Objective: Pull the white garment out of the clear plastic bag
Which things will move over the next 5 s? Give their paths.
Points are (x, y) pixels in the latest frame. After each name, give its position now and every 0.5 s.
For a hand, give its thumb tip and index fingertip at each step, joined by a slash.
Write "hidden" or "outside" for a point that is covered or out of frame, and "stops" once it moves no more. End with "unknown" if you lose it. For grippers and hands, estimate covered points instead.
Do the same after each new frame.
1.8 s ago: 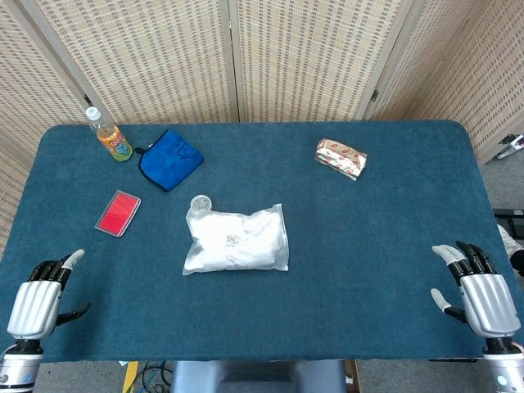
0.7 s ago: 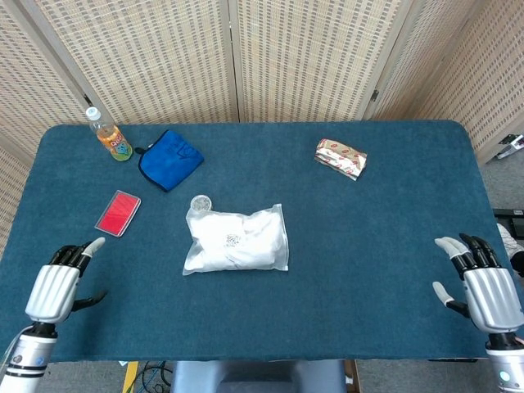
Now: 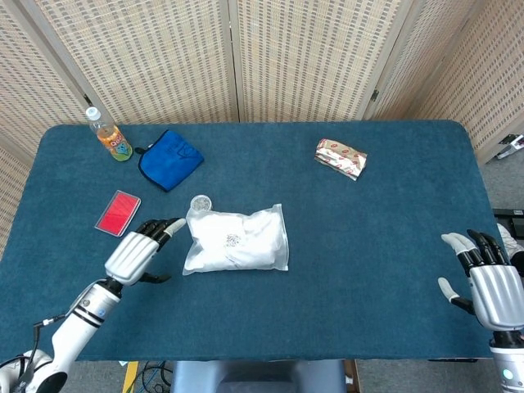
clear plastic bag: (237, 241) (237, 241) (238, 240) (237, 242) (234, 250) (236, 258) (247, 264) (257, 270) (262, 271) stops
white garment: (238, 241) (238, 241) (239, 241) (239, 242) (237, 250) (240, 257) (251, 264) (261, 270) (266, 271) stops
left robot hand: (170, 277)/(185, 220) (195, 276)/(218, 223) (207, 274)/(227, 223) (217, 272)/(233, 225) (218, 271)/(226, 239) (215, 275)/(227, 243) (220, 283)/(234, 249) (228, 289)/(243, 254) (232, 291)/(248, 255) (235, 293)/(251, 255) (236, 294)/(251, 256)
right robot hand: (440, 279)/(442, 236) (443, 279)/(445, 236) (447, 281)/(450, 237) (450, 282)/(454, 238) (447, 283)/(448, 240) (422, 280)/(416, 245) (383, 275)/(371, 250) (350, 267)/(336, 245) (326, 266)/(311, 244) (314, 265)/(302, 242) (311, 263)/(299, 242)

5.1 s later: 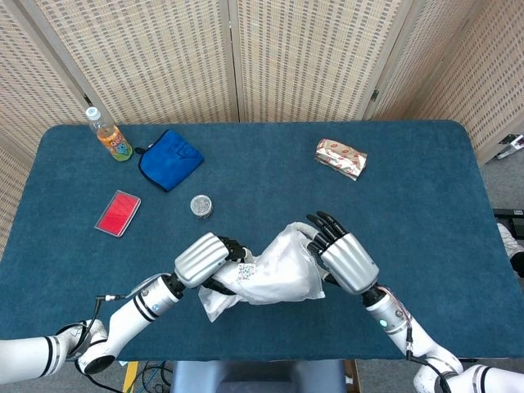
clear plastic bag: (265, 273) (265, 276) (264, 277) (268, 270) (274, 267) stops
white garment: (269, 273) (269, 275) (268, 276) (272, 270) (277, 266) stops
left robot hand: (236, 294)/(251, 256) (236, 295)/(251, 257) (234, 295)/(250, 258) (233, 285)/(251, 251) (220, 275)/(242, 239) (208, 287)/(231, 260) (220, 297)/(240, 284) (235, 298)/(248, 290) (243, 300)/(255, 296) (242, 300)/(253, 295) (241, 298)/(251, 291)
right robot hand: (311, 263)/(299, 242) (306, 264)/(296, 247) (310, 262)/(303, 247) (316, 261)/(310, 244) (321, 262)/(314, 244) stops

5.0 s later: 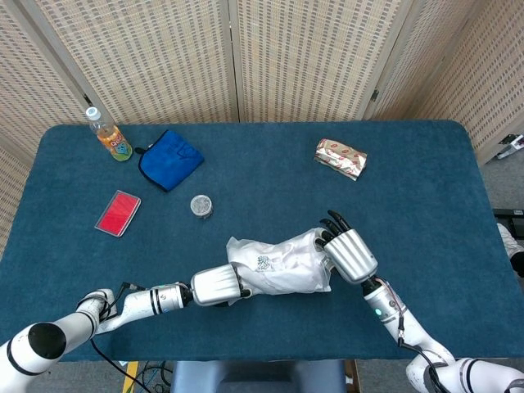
clear plastic bag: (278, 265) (278, 265) (278, 265) (278, 265) (278, 265) (274, 264) (253, 259) (233, 251) (217, 244) (211, 242) (215, 241)
white garment: (280, 265) (280, 265) (280, 265) (280, 265) (280, 265) (279, 264) (282, 259) (297, 253) (323, 252) (315, 256) (317, 258)
left robot hand: (241, 298)/(251, 291) (241, 298)/(252, 291) (240, 298)/(250, 291) (239, 298)/(249, 291) (238, 297)/(248, 291) (228, 293)/(237, 286) (203, 279)/(213, 269) (180, 271)/(191, 257) (161, 266)/(172, 251) (156, 268)/(167, 251) (159, 271)/(169, 248)
right robot hand: (323, 261)/(316, 243) (322, 261)/(314, 243) (322, 261)/(314, 243) (323, 261)/(314, 243) (324, 259)/(316, 242) (328, 257)/(319, 239) (334, 251)/(328, 234) (348, 242)/(344, 226) (371, 232)/(367, 215) (373, 235)/(368, 216) (379, 254)/(359, 200)

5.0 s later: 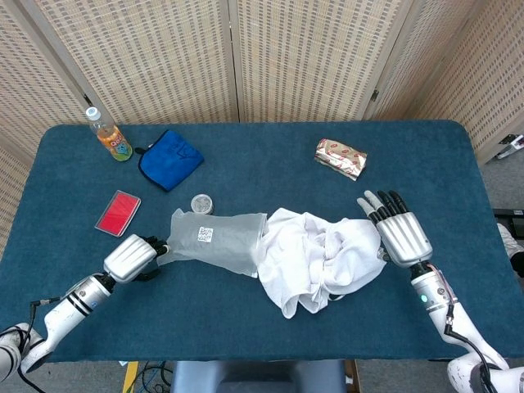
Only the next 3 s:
left robot hand: (159, 271)/(169, 248) (151, 276)/(165, 234) (145, 273)/(159, 218) (138, 274)/(143, 217) (122, 280)/(116, 222) (106, 290)/(95, 233) (102, 300)/(95, 243)
right robot hand: (379, 254)/(359, 200) (375, 262)/(354, 209) (377, 269)/(357, 216) (384, 272)/(376, 215) (406, 270)/(404, 217) (418, 280)/(420, 228) (419, 285)/(422, 234)

